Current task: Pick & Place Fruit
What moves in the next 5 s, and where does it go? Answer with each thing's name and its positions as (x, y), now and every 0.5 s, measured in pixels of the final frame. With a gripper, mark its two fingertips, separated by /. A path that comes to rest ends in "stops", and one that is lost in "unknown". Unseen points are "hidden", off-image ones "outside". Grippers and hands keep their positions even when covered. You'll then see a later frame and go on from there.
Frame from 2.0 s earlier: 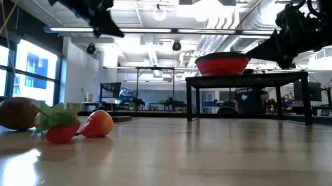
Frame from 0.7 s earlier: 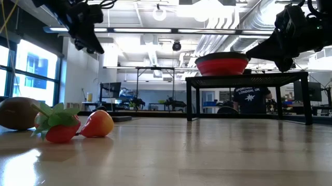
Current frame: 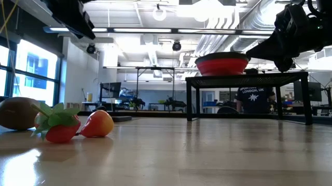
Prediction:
robot's left gripper: (94, 38)/(94, 38) (93, 31)/(92, 30) (105, 42)/(90, 31) (104, 43)/(80, 24) (87, 73)/(57, 58) (75, 102)/(36, 92) (71, 118)/(32, 113) (68, 123)/(27, 117) stops

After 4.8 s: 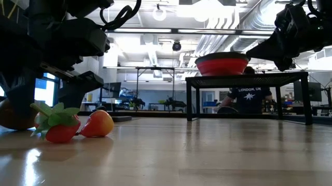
small red-orange pear: (46, 121) (46, 121) (46, 121) (43, 122) (39, 122) hidden (84, 98) (119, 73) (154, 48) (184, 28) (193, 28)
robot's left gripper: (68, 122)/(28, 116) (65, 122)/(33, 117) (63, 122)/(36, 117) (60, 121)/(40, 118) (56, 121)/(37, 117) (65, 120)/(48, 118) (92, 97)/(80, 95) (141, 61)/(135, 57) (178, 30)/(178, 27) (182, 27)/(184, 25) (191, 28)/(194, 25)

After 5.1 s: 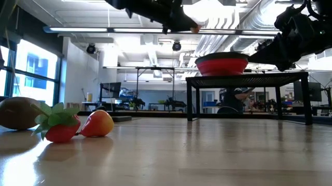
small red-orange pear: (195, 28) (201, 38) (208, 48) hidden hidden hidden hidden hidden hidden hidden hidden
robot's left gripper: (194, 28)/(197, 26) (206, 31)/(208, 28) (209, 49)/(213, 47) (208, 54)/(211, 51) (209, 60)/(213, 57) (211, 56)/(215, 54) (210, 55)/(216, 52) (212, 49)/(216, 46) (214, 48)/(214, 47) (218, 43)/(218, 43) (213, 43)/(213, 43)

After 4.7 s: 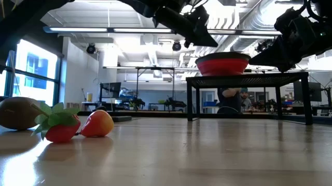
robot's left gripper: (217, 45)/(217, 45) (205, 38)/(205, 38) (172, 32)/(172, 32) (151, 26)/(151, 26) (128, 28)/(128, 28) (127, 14)/(127, 14) (127, 9)/(127, 9) (118, 45)/(118, 45) (73, 39)/(73, 39) (51, 37)/(52, 35) (22, 78)/(40, 59)

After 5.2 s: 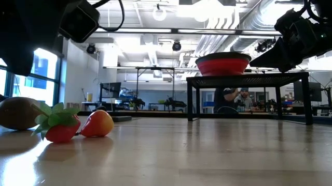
strawberry with green leaves: (59, 124) (59, 124) (58, 124) (58, 124) (57, 124) (63, 119) (83, 108) (130, 85) (197, 57) (204, 62) (203, 59)
robot's left gripper: (24, 74)/(45, 53) (18, 112)/(43, 94) (26, 117)/(49, 101) (28, 116)/(49, 102) (34, 111)/(40, 107) (31, 109)/(32, 109) (38, 103)/(39, 102) (115, 71)/(115, 71) (176, 57)/(176, 57) (191, 64)/(191, 64) (193, 63)/(193, 63)

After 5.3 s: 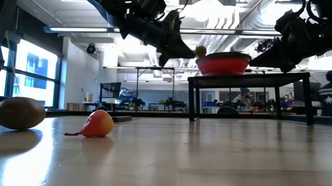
strawberry with green leaves: (201, 52) (197, 46) (195, 40) (198, 26) (206, 21) (215, 29) (216, 38) (215, 44) (218, 46) (217, 48) (216, 49)
robot's left gripper: (194, 57)/(194, 57) (194, 47)/(194, 47) (191, 46)/(191, 46) (193, 35)/(193, 35) (203, 28)/(203, 28) (213, 33)/(213, 33) (211, 45)/(211, 45) (210, 48)/(210, 48) (212, 51)/(212, 51) stops

